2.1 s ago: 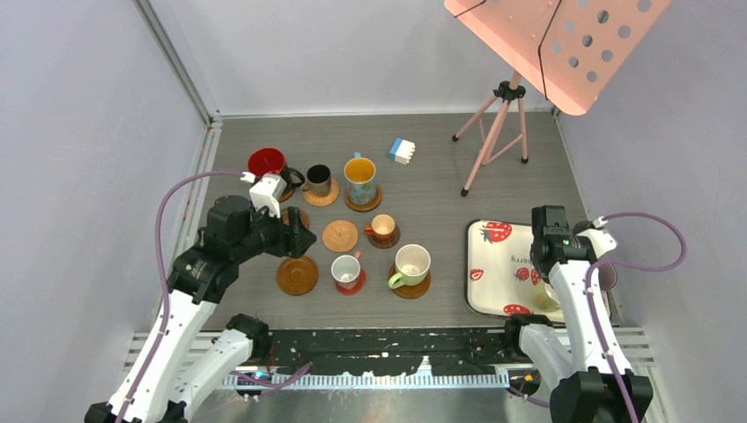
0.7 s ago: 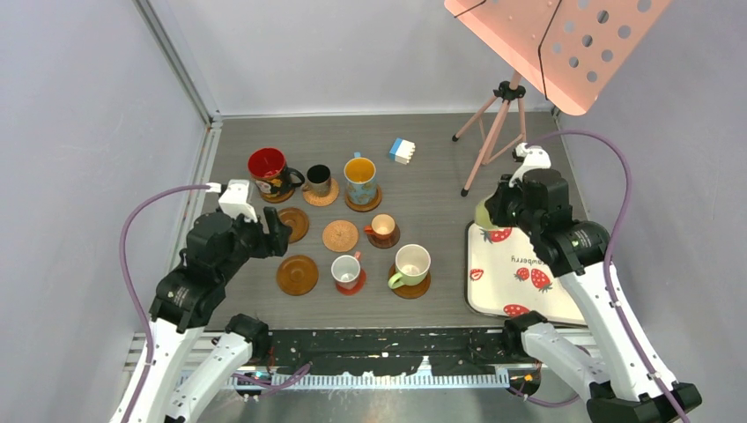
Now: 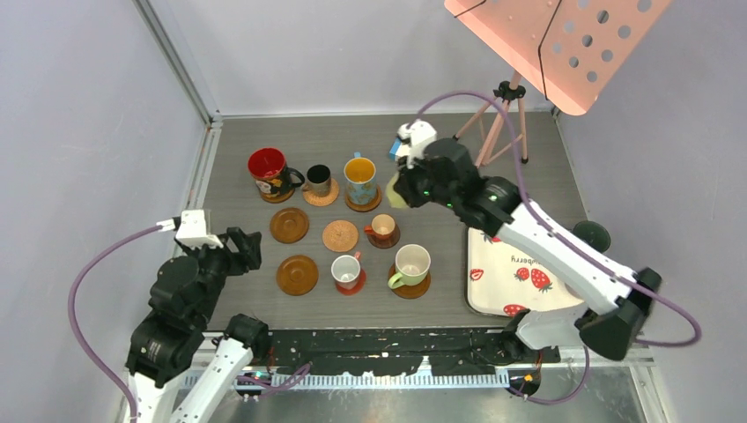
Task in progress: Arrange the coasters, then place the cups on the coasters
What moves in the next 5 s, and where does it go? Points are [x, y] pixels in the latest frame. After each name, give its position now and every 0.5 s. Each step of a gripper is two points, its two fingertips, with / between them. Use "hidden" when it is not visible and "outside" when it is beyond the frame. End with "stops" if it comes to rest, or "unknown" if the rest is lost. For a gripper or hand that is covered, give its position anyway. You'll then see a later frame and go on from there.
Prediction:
pale yellow-green mug: [403, 190] [346, 202] [337, 214] [335, 221] stops
robot's left gripper: [228, 233]/[258, 231] [221, 240]/[252, 237] [219, 241]/[250, 238] [219, 241]/[250, 238] [219, 241]/[250, 238] [219, 241]/[250, 238] [223, 241]/[255, 239] [239, 238]/[271, 238] [252, 238]/[283, 241] stops
robot's right gripper: [396, 186]/[398, 185] [334, 203]/[335, 202] [323, 216]/[325, 215] [323, 225]/[325, 223] [321, 230]/[322, 228] [315, 231]/[325, 222] [318, 213]/[338, 201] [383, 221]/[407, 214] [479, 223]/[501, 234] [546, 244]/[562, 264] [579, 254]/[588, 276]

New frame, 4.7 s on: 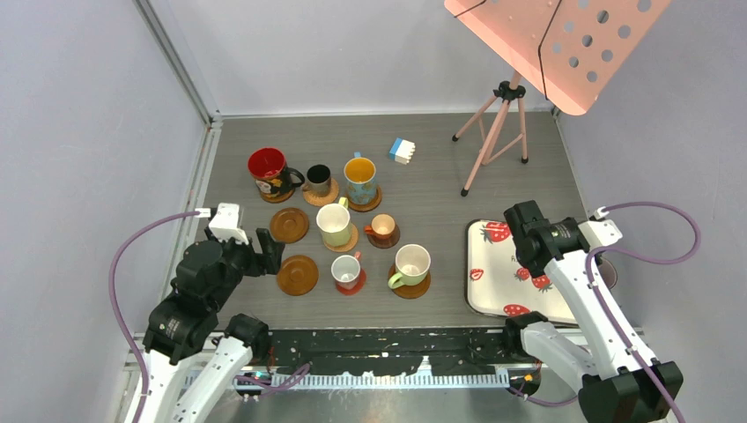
dark green mug: hidden hidden hidden hidden hidden [585, 241] [580, 240] [574, 239] [568, 238] [552, 235] [526, 226]
robot's right gripper: [560, 250]/[573, 272] [589, 253]/[597, 275] [583, 224]/[597, 243] [571, 220]/[590, 236] [572, 228]/[587, 241] [572, 230]/[580, 236] [571, 230]/[574, 232] [567, 228]/[570, 230] [557, 226]/[561, 228] [543, 223]/[546, 224] [520, 213]/[524, 214]

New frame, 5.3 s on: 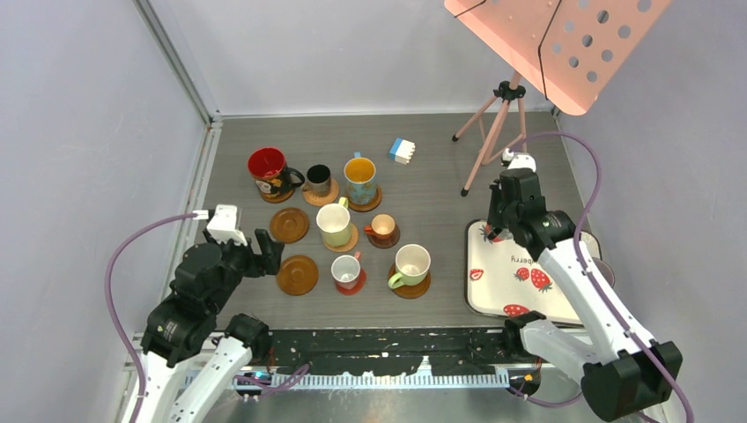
dark green mug: [508, 220] [429, 210] [357, 230] [315, 241] [288, 235] [286, 234] [286, 234] [286, 225] [286, 215] stops
robot's left gripper: [251, 239]/[282, 241] [262, 237]/[290, 239] [275, 230]/[299, 237] [294, 231]/[313, 239] [289, 229]/[296, 231] [272, 232]/[274, 232] [264, 231]/[266, 231] [251, 221]/[254, 221] [261, 214]/[263, 213] [265, 216]/[267, 214] [268, 220]/[270, 219]
robot's right gripper: [492, 211]/[496, 211] [422, 213]/[425, 210] [355, 259]/[355, 255] [321, 274]/[320, 270] [303, 263]/[302, 259] [292, 266]/[287, 248] [321, 278]/[314, 238] [346, 265]/[365, 225] [385, 252]/[415, 221] [398, 253]/[429, 224] [412, 248]/[445, 222]

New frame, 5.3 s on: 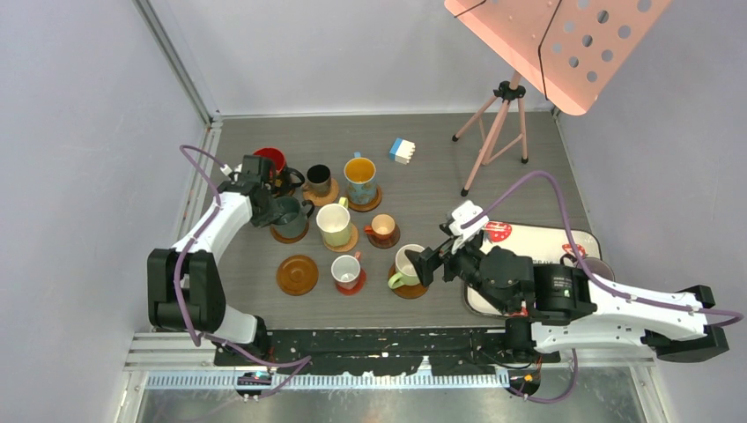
robot's left gripper: [269, 221]/[271, 220] [269, 221]/[272, 219] [263, 224]/[277, 216] [263, 205]/[284, 196] [284, 229]/[310, 231] [284, 240]/[313, 246] [275, 243]/[308, 251] stops
robot's right gripper: [407, 250]/[439, 225] [416, 245]/[450, 222] [415, 246]/[449, 222] [409, 245]/[446, 230] [452, 224]/[490, 232] [528, 229]/[558, 253] [574, 253]/[593, 279] [591, 250]/[603, 278] [586, 253]/[593, 275] [587, 261]/[590, 267] [588, 263]/[589, 266]

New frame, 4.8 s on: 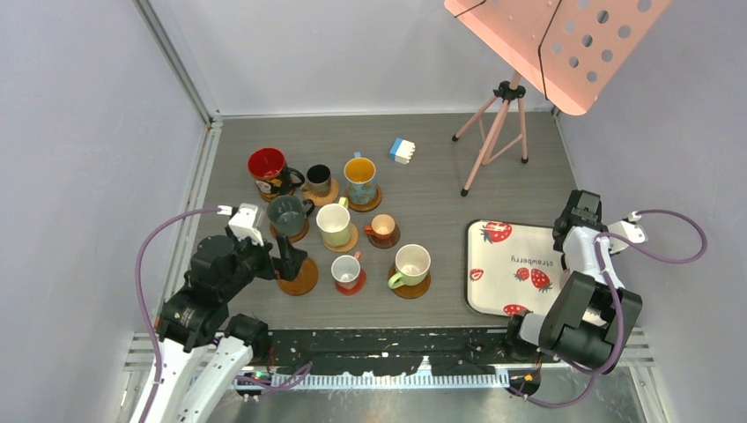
mauve mug: hidden hidden hidden [531, 236] [489, 229] hidden hidden hidden hidden hidden hidden
robot's left gripper: [272, 245]/[306, 251] [271, 244]/[305, 251] [269, 244]/[303, 251] [264, 244]/[299, 248] [256, 242]/[293, 240] [218, 231]/[258, 219] [175, 249]/[217, 232] [166, 257]/[209, 240] [171, 262]/[214, 245] [175, 258]/[218, 242] [178, 255]/[221, 241]
robot's right gripper: [588, 263]/[589, 267] [591, 257]/[592, 260] [574, 226]/[577, 229] [529, 219]/[532, 220] [479, 215]/[483, 216] [403, 218]/[406, 216] [311, 242]/[314, 238] [279, 268]/[280, 264] [279, 280]/[280, 276] stops

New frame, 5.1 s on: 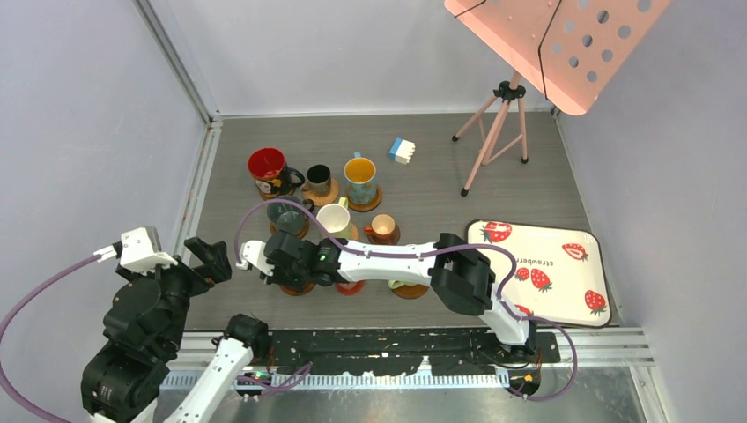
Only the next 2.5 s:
robot's left gripper: [179, 255]/[222, 240] [183, 248]/[226, 235] [190, 237]/[233, 227] [251, 225]/[288, 228] [276, 223]/[308, 235] unknown
robot's right gripper: [283, 281]/[284, 276] [280, 287]/[282, 275] [288, 250]/[299, 231] [382, 211]/[417, 195] [428, 218]/[464, 215] unknown

